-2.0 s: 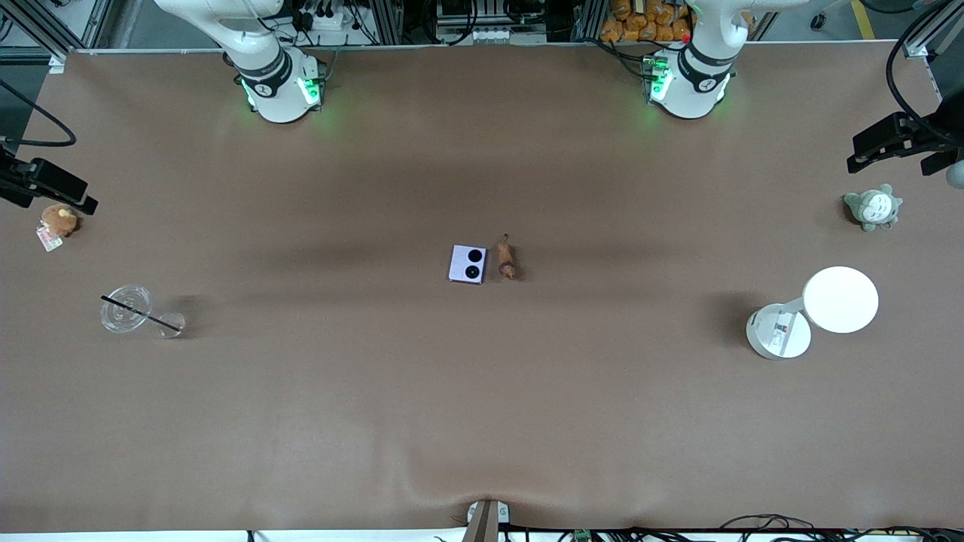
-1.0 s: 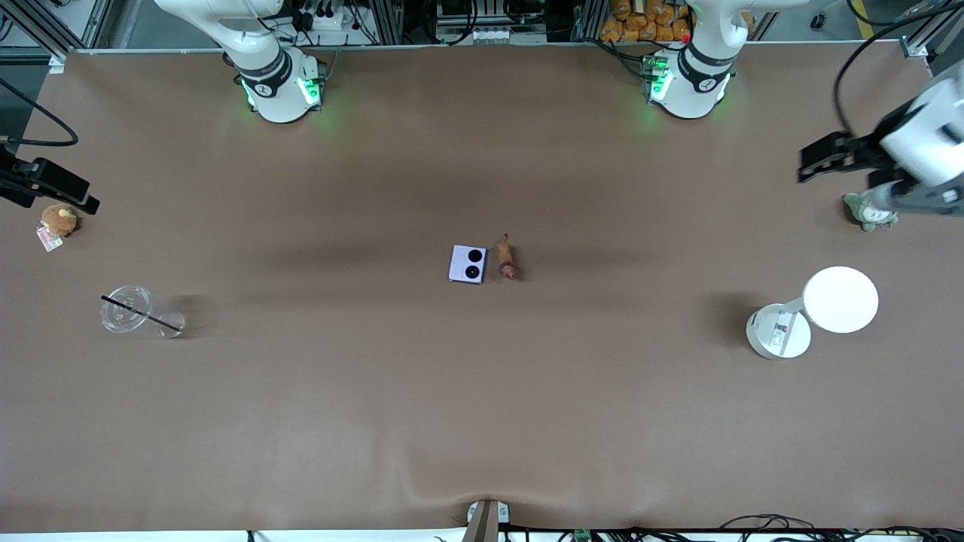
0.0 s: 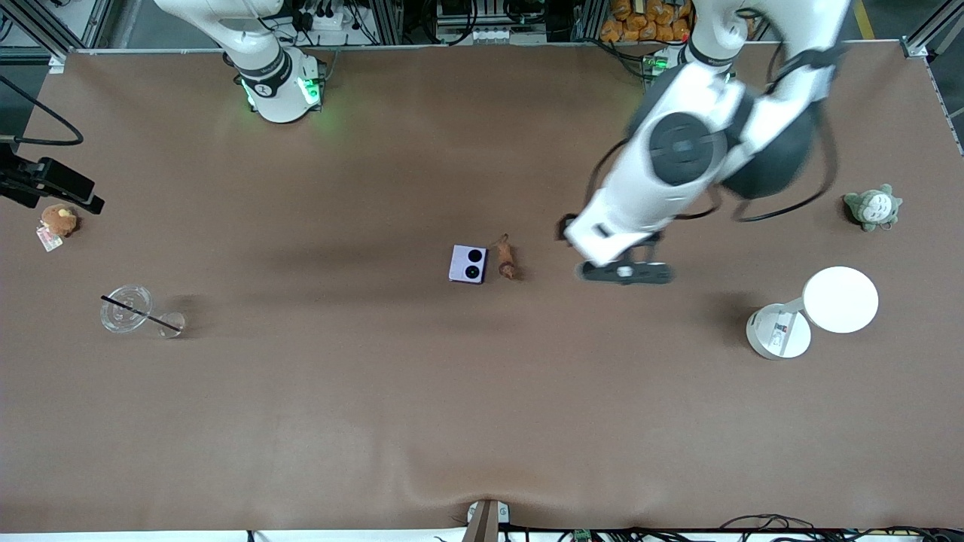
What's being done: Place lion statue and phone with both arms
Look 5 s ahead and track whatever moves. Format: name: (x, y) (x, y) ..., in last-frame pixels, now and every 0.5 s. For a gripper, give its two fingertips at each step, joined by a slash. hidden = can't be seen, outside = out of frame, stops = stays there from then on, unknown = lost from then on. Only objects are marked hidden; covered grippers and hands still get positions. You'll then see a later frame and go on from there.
brown lion statue: (506, 259) (506, 259) hidden hidden hidden hidden hidden hidden (661, 303) (676, 305) (694, 303)
robot's left gripper: (577, 243)/(629, 245) (490, 266)/(534, 265) (483, 283)/(524, 282) (488, 280)/(528, 276) (494, 275)/(527, 271) (493, 269)/(521, 267) (499, 268)/(515, 267) (556, 277)/(574, 274) (653, 312)/(670, 309) (674, 322)/(690, 319) (690, 314)/(706, 313)
robot's right gripper: (40, 203)/(100, 209) (46, 204)/(106, 208) (49, 204)/(109, 208) (61, 207)/(120, 210) (78, 210)/(135, 213) (154, 249)/(206, 249) (192, 261)/(240, 262) (251, 278)/(298, 282) (341, 278)/(386, 281) (396, 282)/(438, 284) (436, 265)/(475, 267)

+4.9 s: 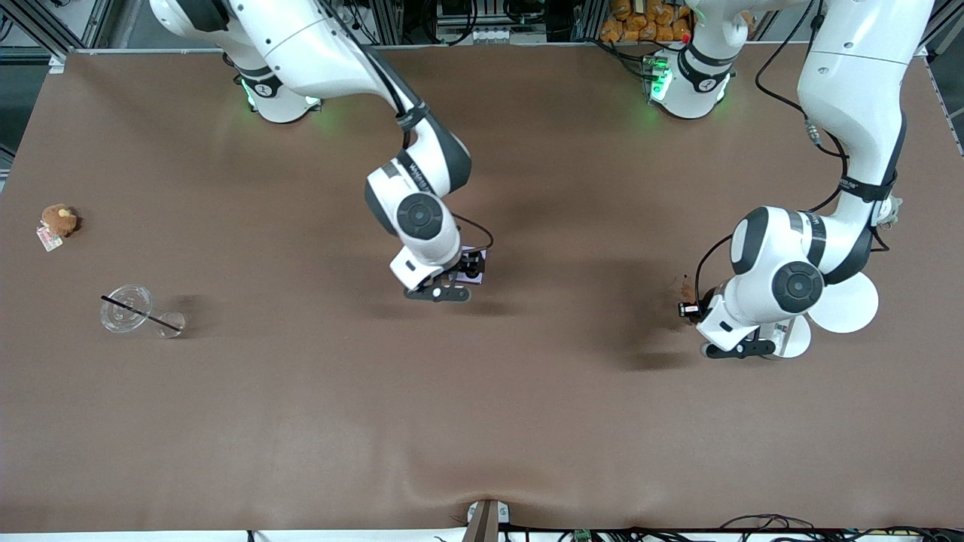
brown lion statue: (691, 303) (701, 304) hidden hidden hidden (706, 318) stops
lavender flip phone: (467, 263) (467, 263) (467, 263) (467, 263) (467, 263) (461, 274) (355, 326) (222, 347) (215, 345) stops
robot's left gripper: (689, 316)/(705, 314) (697, 316)/(713, 315) (706, 321)/(723, 321) (702, 326)/(720, 326) (687, 330)/(731, 330) (683, 318)/(732, 318) (692, 319)/(744, 319) (738, 291)/(798, 291) (813, 223)/(877, 225) (872, 153)/(938, 155) (871, 164)/(937, 167)
robot's right gripper: (430, 271)/(470, 272) (440, 261)/(479, 264) (444, 266)/(482, 270) (445, 267)/(482, 272) (445, 267)/(481, 272) (441, 276)/(473, 281) (332, 328)/(368, 338) (200, 353)/(237, 359) (186, 342)/(222, 344) (194, 345)/(228, 346) (189, 345)/(229, 347)

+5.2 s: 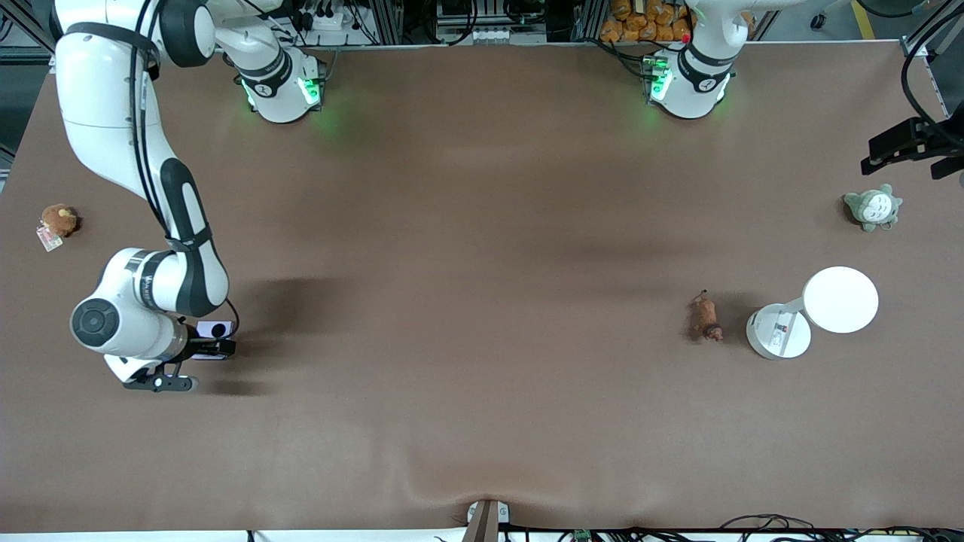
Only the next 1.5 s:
robot's right gripper: (187, 349)/(227, 351) (145, 352)/(191, 353) (63, 287)/(115, 285) (69, 211)/(127, 209)

